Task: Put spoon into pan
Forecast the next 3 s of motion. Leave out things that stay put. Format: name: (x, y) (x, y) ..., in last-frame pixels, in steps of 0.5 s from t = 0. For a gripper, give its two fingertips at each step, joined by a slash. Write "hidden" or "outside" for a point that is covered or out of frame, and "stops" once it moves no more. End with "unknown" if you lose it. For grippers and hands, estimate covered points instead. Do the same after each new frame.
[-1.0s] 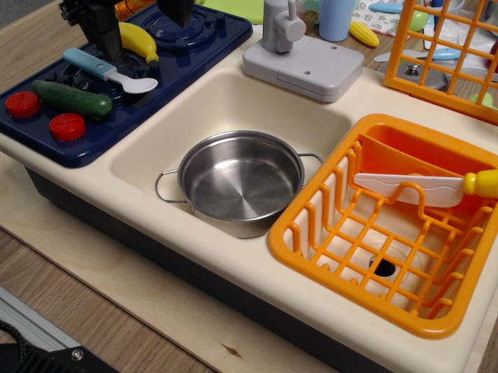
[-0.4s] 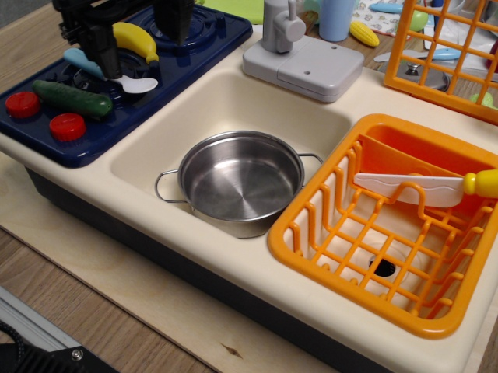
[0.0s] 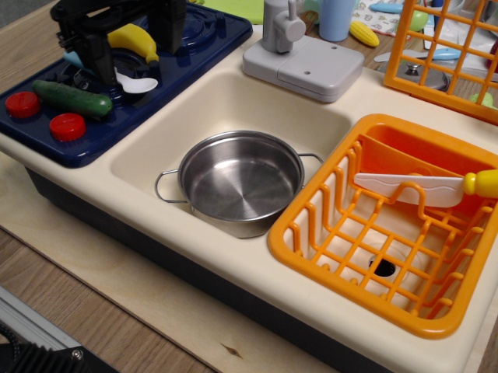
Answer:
white spoon with blue handle: (108, 72) (108, 72) (108, 72) (109, 72) (109, 78) (164, 99) (219, 120)
black robot gripper: (110, 85)/(173, 54) (112, 93)/(172, 60) (117, 102)/(174, 66) (126, 105)/(161, 81) (132, 110)/(160, 88) (194, 133)/(216, 113) (256, 157)/(272, 138)

